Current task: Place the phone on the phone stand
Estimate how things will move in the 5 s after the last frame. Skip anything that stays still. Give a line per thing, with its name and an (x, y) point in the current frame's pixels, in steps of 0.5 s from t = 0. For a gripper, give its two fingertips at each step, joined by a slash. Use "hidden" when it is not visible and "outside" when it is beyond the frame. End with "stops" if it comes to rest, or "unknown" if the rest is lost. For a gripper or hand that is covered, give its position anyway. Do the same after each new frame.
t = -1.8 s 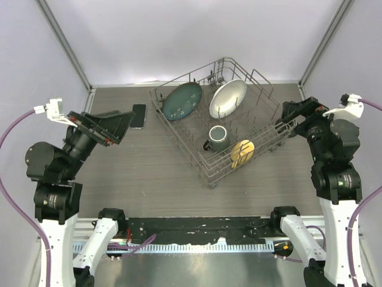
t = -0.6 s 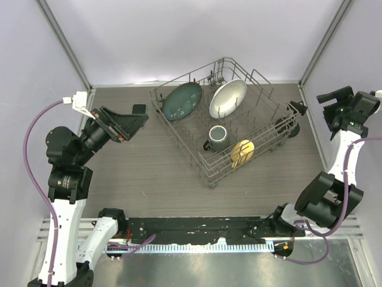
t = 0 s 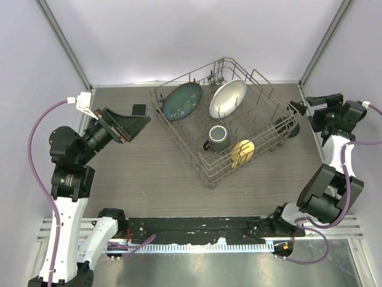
black round-based phone stand: (289, 122) (289, 122) (289, 122) (301, 103) (276, 70) (193, 92) (156, 156) (159, 177) (162, 175) (157, 178) (152, 183)
robot's left gripper: (139, 116)/(149, 116) (140, 116)/(149, 115) (140, 116)/(149, 115) (140, 116)/(148, 115) (139, 117)/(147, 117) (94, 126)/(108, 131) (78, 138)/(94, 136) (107, 141)/(122, 135) (128, 146)/(139, 139) (133, 149)/(144, 142) (123, 146)/(135, 141)
robot's right gripper: (308, 100)/(310, 117) (299, 102)/(300, 117) (299, 104)/(299, 112) (303, 98)/(302, 106) (302, 38)/(304, 45) (174, 79)/(179, 79) (146, 171)/(153, 170) (153, 173)/(159, 174) (157, 168)/(163, 169) (152, 174)/(157, 175) (143, 180)/(150, 181)

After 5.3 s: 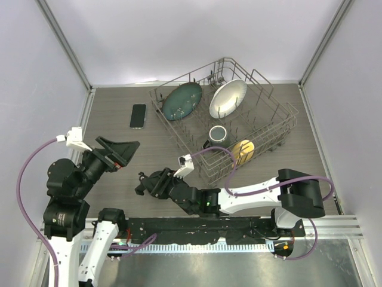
black round-based phone stand: (152, 183) (153, 187) (155, 187) (155, 187) (156, 185) (162, 176) (163, 171) (159, 174) stops
robot's left gripper: (125, 146)/(138, 141) (129, 145)/(142, 140) (131, 146)/(144, 142) (126, 146)/(140, 143) (123, 147)/(138, 144) (122, 147)/(137, 144) (123, 148)/(138, 145) (123, 149)/(138, 145) (124, 150)/(139, 146) (127, 154)/(142, 149) (128, 161)/(142, 153)
robot's right gripper: (143, 180)/(151, 181) (147, 182)/(163, 181) (155, 189)/(166, 179) (152, 186)/(160, 173) (150, 183)/(154, 179) (160, 167)/(163, 162) (157, 167)/(161, 162) (154, 170)/(157, 165) stops

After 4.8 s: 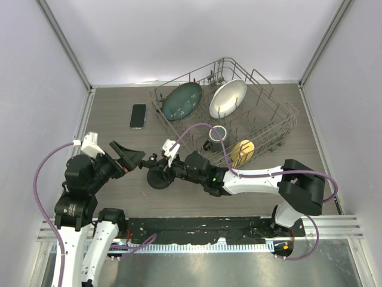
black smartphone: (138, 116) (138, 116) (138, 116) (138, 116) (138, 116) (138, 116) (138, 116) (137, 121) (134, 135) (131, 141) (129, 141)
robot's left gripper: (129, 160)/(143, 152) (128, 162)/(142, 154) (125, 155)/(140, 149) (120, 125)/(140, 117) (125, 120)/(144, 117) (127, 127)/(145, 125) (130, 125)/(147, 124) (129, 133)/(142, 131) (123, 147)/(142, 144) (127, 144)/(140, 143) (121, 145)/(140, 142)
robot's right gripper: (152, 169)/(155, 164) (152, 176)/(161, 163) (152, 169)/(166, 156) (193, 165)/(206, 154) (205, 171)/(217, 160) (210, 173)/(221, 163) (209, 173)/(220, 163) stops

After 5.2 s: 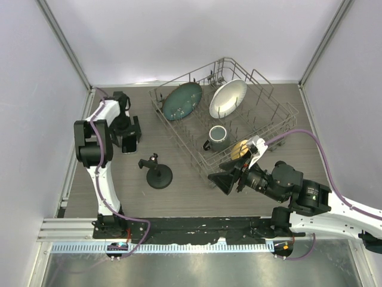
black smartphone: (129, 141) (127, 141) (125, 141) (119, 134) (123, 119) (139, 120) (147, 125) (149, 127) (149, 128) (166, 131) (186, 135)
robot's left gripper: (119, 146)/(138, 141) (121, 145)/(135, 141) (120, 145)/(133, 142) (113, 138)/(127, 133) (112, 124)/(127, 117) (134, 123)/(150, 124) (143, 130)/(157, 133) (144, 130)/(158, 134) (144, 131)/(158, 135) (140, 128)/(159, 137) (132, 153)/(151, 151)
robot's right gripper: (208, 175)/(218, 165) (207, 176)/(217, 166) (200, 176)/(212, 166) (198, 177)/(210, 167) (187, 174)/(200, 164) (179, 126)/(195, 121) (154, 109)/(169, 105) (150, 120)/(159, 118) (148, 121)/(150, 120) (169, 125)/(171, 124) (190, 127)/(192, 126)

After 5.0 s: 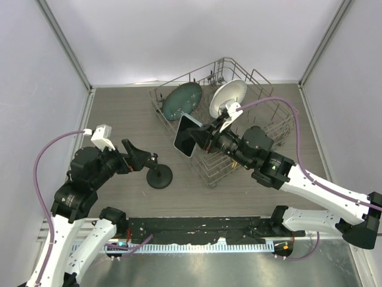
black smartphone: (187, 135) (181, 157) (171, 163) (167, 167) (166, 172) (166, 177) (166, 178) (166, 177) (174, 171) (184, 165) (190, 162)
robot's left gripper: (132, 155)/(150, 153) (157, 158)/(166, 165) (166, 164)/(167, 173) (165, 169)/(165, 171) (165, 175)/(165, 176) (164, 180)/(164, 181) (164, 181)/(164, 182) (164, 180)/(164, 182) (156, 163)/(163, 173) (134, 168)/(147, 167) (136, 165)/(150, 163)
robot's right gripper: (189, 129)/(191, 128) (181, 151)/(182, 149) (174, 155)/(174, 153) (168, 155)/(168, 153) (173, 157)/(178, 144) (169, 166)/(169, 159) (170, 170)/(169, 164) (166, 167)/(166, 165) (176, 159)/(176, 157) (192, 152)/(193, 150) (193, 153)/(195, 151)

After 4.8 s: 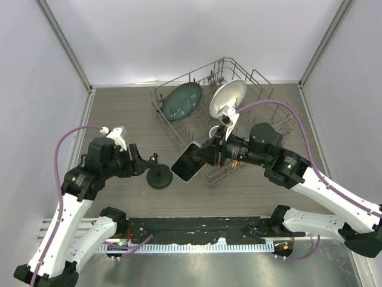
black smartphone: (189, 161) (192, 163) (191, 164) (188, 165) (184, 170) (179, 175) (178, 173) (179, 167) (181, 164) (184, 165) (186, 167)
robot's left gripper: (135, 167)/(147, 165) (141, 163)/(155, 162) (147, 167)/(157, 164) (149, 172)/(158, 168) (145, 166)/(156, 165) (163, 168)/(168, 174) (155, 167)/(163, 171) (153, 168)/(159, 171) (140, 175)/(150, 174) (142, 177)/(151, 176) (147, 175)/(154, 174)
robot's right gripper: (192, 153)/(193, 151) (195, 154)/(196, 152) (195, 155)/(196, 153) (191, 156)/(192, 154) (182, 161)/(183, 159) (177, 167)/(178, 165) (178, 163)/(179, 161) (173, 161)/(174, 160) (180, 153)/(181, 151) (187, 158)/(188, 156) (186, 160)/(187, 158)

